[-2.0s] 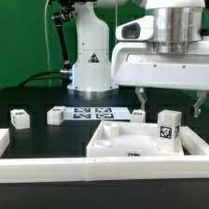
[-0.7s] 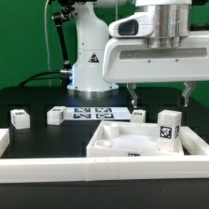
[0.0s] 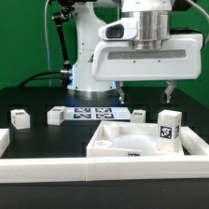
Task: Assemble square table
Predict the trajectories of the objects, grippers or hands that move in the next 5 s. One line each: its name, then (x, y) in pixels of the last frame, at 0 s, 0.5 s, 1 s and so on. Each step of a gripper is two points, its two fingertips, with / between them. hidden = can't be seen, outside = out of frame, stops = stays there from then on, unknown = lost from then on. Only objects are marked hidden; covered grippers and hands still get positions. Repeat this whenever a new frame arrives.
gripper: (129, 103)/(162, 102) (124, 104)/(156, 103) (121, 106)/(151, 106) (116, 110)/(144, 111) (117, 110)/(145, 111) (120, 109)/(148, 109) (120, 110)/(148, 109) (122, 114)/(150, 114) (123, 118)/(150, 118) (128, 118)/(143, 119) (129, 118)/(141, 119)

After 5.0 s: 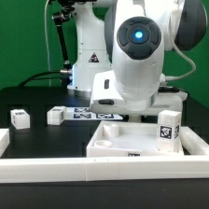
white table leg: (135, 118) (127, 111) (119, 96) (117, 99) (115, 100) (113, 103) (110, 105) (103, 107) (101, 108) (101, 108) (102, 110)
gripper: (129, 118)/(141, 119) (121, 108)/(133, 108) (112, 95)/(126, 94) (109, 95)/(123, 94) (106, 89)/(121, 88) (104, 89)/(120, 89) (103, 90)/(119, 89) (93, 91)/(110, 91) (91, 92)/(108, 92) (93, 91)/(111, 91) (94, 92)/(112, 93)

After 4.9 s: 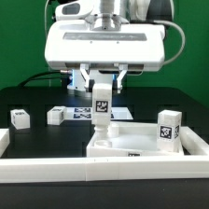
white table leg: (102, 109) (103, 113) (103, 117) (104, 122) (104, 124) stops
gripper: (95, 91)/(113, 91) (96, 94)/(113, 95) (95, 99)/(112, 100) (97, 107)/(114, 108) (97, 108)/(114, 109) (88, 110)/(123, 112) (87, 111)/(124, 112) (83, 104)/(120, 105) (82, 110)/(120, 109) (86, 115)/(125, 113) (86, 114)/(117, 113)

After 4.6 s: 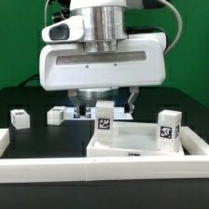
white table leg: (104, 124) (104, 124) (103, 124) (107, 124) (113, 125) (118, 125) (120, 125) (118, 125) stops
white square tabletop: (136, 141) (137, 141) (137, 141) (140, 141) (144, 141) (147, 140) stops
white table leg: (169, 131) (170, 131) (171, 130) (175, 130) (180, 129) (184, 128) stops
gripper: (86, 115)/(124, 113) (87, 114)/(117, 113) (93, 114)/(110, 113) (96, 114)/(111, 115) (109, 114)/(118, 116) (116, 114)/(120, 117) (119, 114)/(122, 117) (113, 113)/(133, 119) (105, 115)/(139, 117) (97, 117)/(135, 115) (102, 117)/(132, 115)

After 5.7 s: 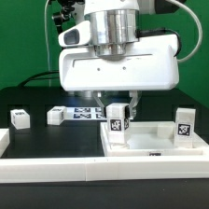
gripper: (110, 117)/(127, 117) (114, 116)/(125, 118) (117, 116)/(122, 119) (118, 116)/(122, 119) (108, 116)/(132, 120) (104, 117)/(139, 117) (100, 118)/(139, 116) (103, 118)/(135, 117) (110, 118)/(127, 118) (112, 118)/(123, 120) (117, 118)/(121, 122)

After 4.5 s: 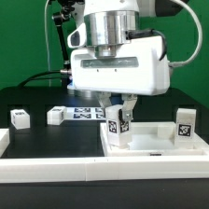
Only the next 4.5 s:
gripper: (112, 118)/(123, 120) (117, 118)/(121, 122) (119, 119)/(118, 123) (117, 116)/(125, 123) (110, 118)/(135, 123) (105, 119)/(141, 120) (103, 120)/(140, 119) (111, 120)/(129, 120) (114, 120)/(125, 122) (118, 120)/(123, 123)

